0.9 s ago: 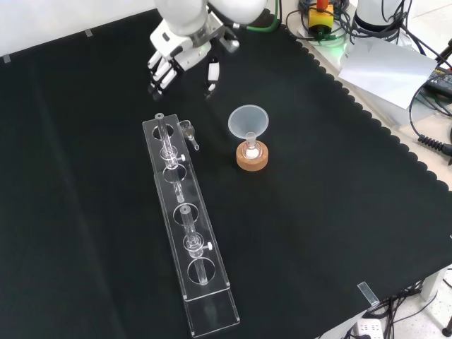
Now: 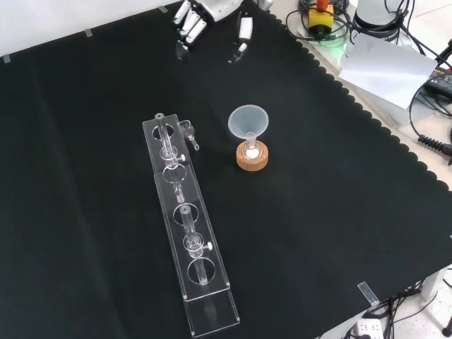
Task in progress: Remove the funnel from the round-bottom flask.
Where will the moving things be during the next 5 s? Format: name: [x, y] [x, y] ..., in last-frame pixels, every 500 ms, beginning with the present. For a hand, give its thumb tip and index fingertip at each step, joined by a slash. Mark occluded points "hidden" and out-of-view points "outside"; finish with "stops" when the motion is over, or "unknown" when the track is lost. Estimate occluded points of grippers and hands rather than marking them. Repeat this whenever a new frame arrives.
translucent plastic funnel: [249, 124] [249, 124] [249, 124] [249, 124] [249, 124] [249, 124] [249, 124] [248, 124] [246, 124] [244, 120] [250, 110]
white five-fingered robot hand: [232, 61]/[182, 58] [264, 70]/[211, 75] [271, 86]/[215, 97] [276, 104]/[222, 124] [282, 116]/[229, 139] [278, 117]/[225, 142] [276, 121]/[223, 145] [274, 121]/[222, 146] [271, 121]/[222, 146] [268, 118]/[220, 142] [274, 113]/[230, 128]

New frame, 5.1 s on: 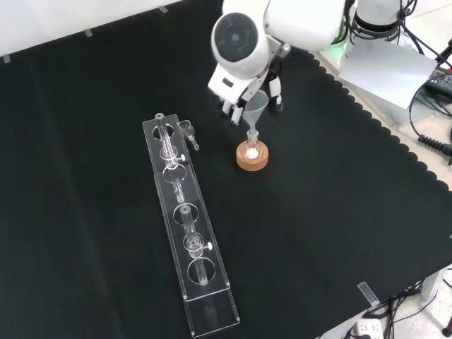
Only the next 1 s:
translucent plastic funnel: [251, 108] [261, 102] [261, 89]
white five-fingered robot hand: [275, 112]/[232, 126] [284, 105]/[244, 119] [287, 91]/[244, 105]

